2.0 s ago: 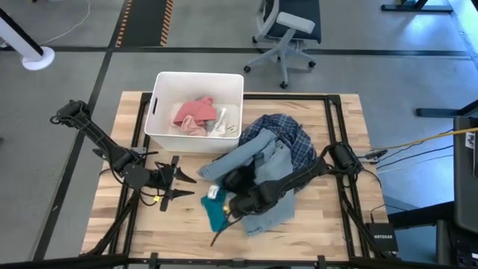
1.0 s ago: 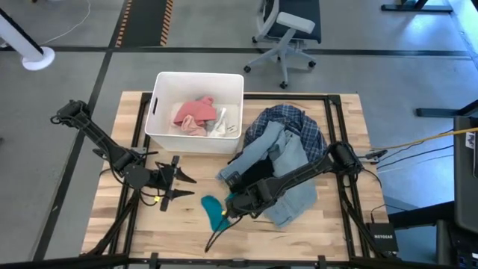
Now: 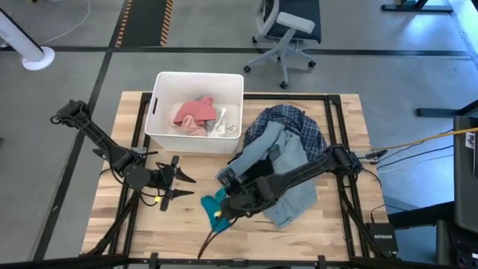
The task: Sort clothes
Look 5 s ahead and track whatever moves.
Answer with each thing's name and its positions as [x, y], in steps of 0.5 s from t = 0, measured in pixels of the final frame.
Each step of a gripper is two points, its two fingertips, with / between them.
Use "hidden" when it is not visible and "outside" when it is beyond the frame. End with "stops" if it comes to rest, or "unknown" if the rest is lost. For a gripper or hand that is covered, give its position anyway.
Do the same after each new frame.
teal sock with white label: [223, 200] [217, 162] [210, 125] [208, 132] hidden hidden hidden hidden hidden hidden hidden
teal sock: [215, 213] [215, 213] [215, 213] [215, 213] [215, 213] [215, 213] [215, 211] [214, 205] [211, 190] [206, 145] [206, 113]
robot's right gripper: [227, 189]/[226, 187] [217, 135]/[217, 133] [217, 113]/[217, 110] [214, 143]/[211, 131] [215, 194]/[210, 185] [217, 209]/[214, 199] [218, 209]/[217, 199] [219, 206]/[218, 201] [212, 194]/[212, 192] [207, 138]/[207, 137] [208, 108]/[208, 106]

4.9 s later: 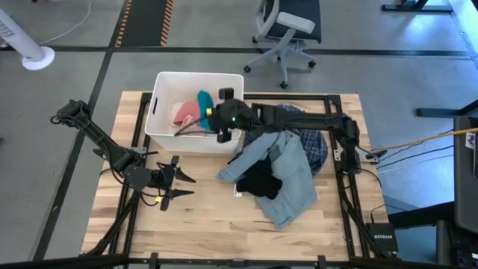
teal sock: [206, 111] [208, 122] [210, 129] [210, 129] [210, 129] [210, 129] [210, 129] [210, 129] hidden [210, 129] [210, 129]
black garment: [258, 179] [258, 179] [258, 179] [258, 179] [258, 179] [257, 179] [254, 177] [240, 171] [222, 142] [211, 95] [213, 117]
robot's right gripper: [209, 111]/[209, 109] [208, 111]/[209, 104] [227, 138]/[224, 128] [252, 191]/[247, 182] [269, 189]/[266, 181] [262, 184]/[260, 175] [264, 180]/[263, 176] [250, 166]/[250, 166] [232, 124]/[232, 123] [221, 78]/[221, 77] [218, 95]/[219, 90]

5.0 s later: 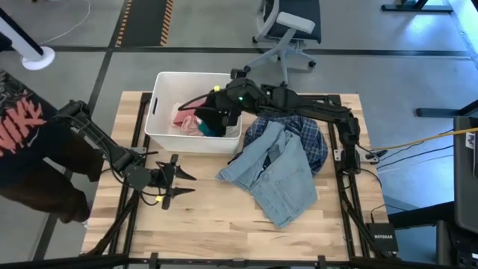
robot's right gripper: [218, 95]/[219, 90] [216, 98]/[219, 87] [216, 98]/[219, 87] [216, 98]/[219, 87] [214, 96]/[217, 84] [226, 126]/[225, 114] [262, 166]/[260, 154] [270, 179]/[267, 169] [282, 168]/[280, 158] [277, 153]/[276, 142] [277, 150]/[278, 141]

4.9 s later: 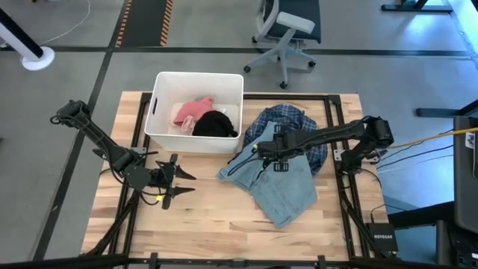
light blue jeans: [274, 175] [273, 173] [259, 162] [249, 176] [240, 190] [230, 203] [232, 203] stops
robot's left gripper: [196, 180]/[195, 189] [196, 179]/[195, 189] [196, 179]/[195, 189] [196, 179]/[195, 188] [192, 179]/[190, 189] [188, 182]/[185, 192] stops
robot's right gripper: [276, 151]/[276, 142] [278, 139]/[278, 138] [274, 142]/[274, 141] [271, 143]/[271, 143] [231, 175]/[231, 174] [207, 191]/[207, 189] [209, 196]/[208, 195] [221, 193]/[214, 183] [249, 175]/[243, 163] [273, 160]/[271, 147] [294, 162]/[295, 149]

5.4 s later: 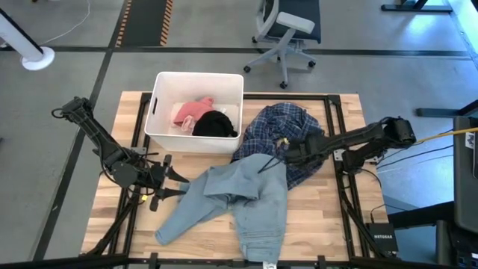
blue plaid shirt: [283, 142] [282, 141] [281, 140] [278, 139] [274, 134] [268, 119] [263, 110] [247, 113] [231, 116] [224, 117] [224, 117]
robot's right gripper: [304, 150]/[309, 140] [295, 147]/[298, 142] [298, 145]/[298, 144] [289, 138]/[289, 138] [281, 114]/[281, 114] [284, 87]/[284, 87] [260, 58]/[260, 58] [212, 46]/[212, 46] [188, 86]/[189, 82] [215, 97]/[216, 83] [257, 105]/[257, 91]

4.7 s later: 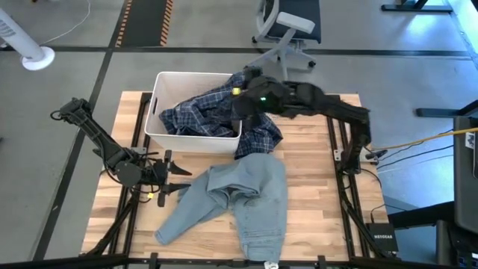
blue plaid shirt: [224, 117] [224, 117] [223, 117] [223, 117] [223, 113] [223, 106] [223, 99] [207, 111] stops
robot's right gripper: [236, 99]/[236, 86] [264, 107]/[264, 94] [276, 123]/[279, 112] [268, 132]/[272, 122] [255, 119]/[260, 110] [245, 93]/[245, 92] [240, 47]/[240, 47] [181, 67]/[181, 67] [182, 80]/[184, 73] [208, 73]/[210, 59] [257, 99]/[255, 86]

